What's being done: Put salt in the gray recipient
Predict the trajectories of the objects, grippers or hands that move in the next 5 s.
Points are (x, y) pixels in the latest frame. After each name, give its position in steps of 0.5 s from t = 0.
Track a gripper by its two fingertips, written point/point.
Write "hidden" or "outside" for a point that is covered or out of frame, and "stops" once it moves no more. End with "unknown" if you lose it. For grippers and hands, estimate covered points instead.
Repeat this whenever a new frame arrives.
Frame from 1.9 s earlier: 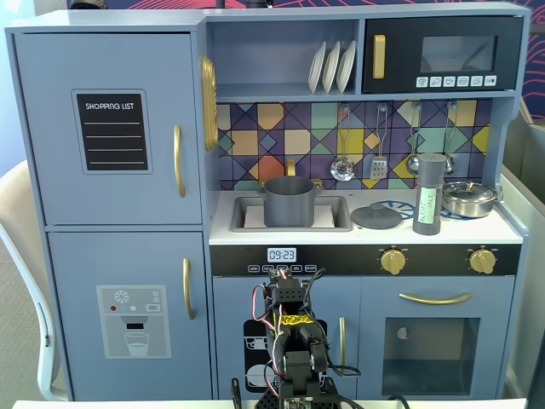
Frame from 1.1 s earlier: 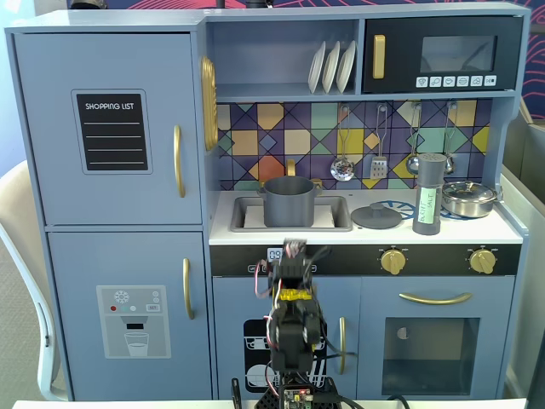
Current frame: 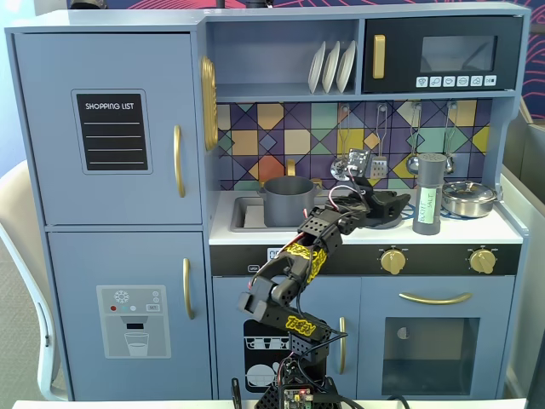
gray salt shaker with green label: (429, 194) (429, 194) (429, 194) (429, 194) (429, 194) (429, 193) (425, 185) (394, 151) (312, 132) (270, 131) (261, 136)
black robot gripper: (410, 196)/(404, 195) (427, 200)/(418, 199) (441, 193)/(420, 189) (450, 192)/(420, 187) (453, 188)/(421, 185) (450, 187)/(421, 184) (445, 181)/(417, 176) (410, 156)/(388, 143) (318, 138)/(309, 116) (271, 138)/(273, 112) (259, 143)/(268, 118)

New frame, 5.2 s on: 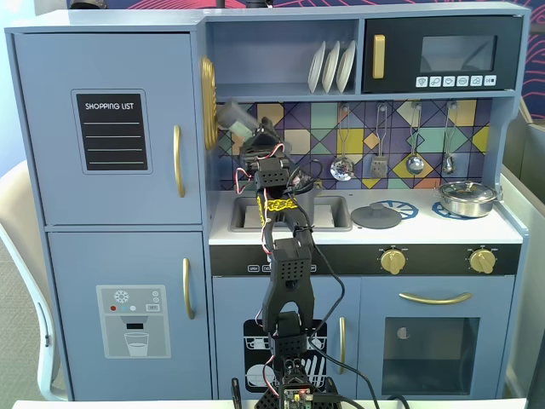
gray salt shaker with green label: (259, 136) (260, 140) (260, 143) (272, 153) (262, 145) (264, 147) (260, 144) (262, 138) (274, 135) (313, 137) (394, 147)
black robot gripper: (255, 143)/(267, 118) (254, 146)/(269, 125) (253, 149)/(271, 132) (264, 156)/(286, 142) (254, 150)/(275, 136) (256, 152)/(277, 137) (252, 149)/(272, 133) (256, 144)/(272, 125) (272, 142)/(280, 119) (318, 144)/(314, 121) (409, 152)/(385, 137)

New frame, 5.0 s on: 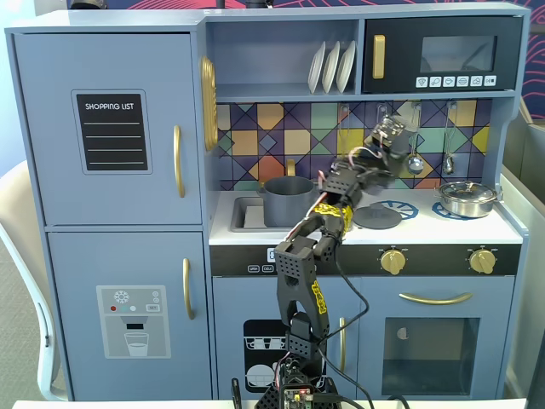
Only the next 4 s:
gray salt shaker with green label: (394, 147) (416, 177) (427, 193) (431, 193) stops
black robot gripper: (409, 152)/(385, 137) (436, 171)/(407, 169) (445, 187)/(418, 184) (450, 188)/(422, 185) (455, 199)/(422, 193) (400, 240)/(383, 232) (362, 257)/(350, 252) (328, 269)/(318, 266) (295, 281)/(287, 281)

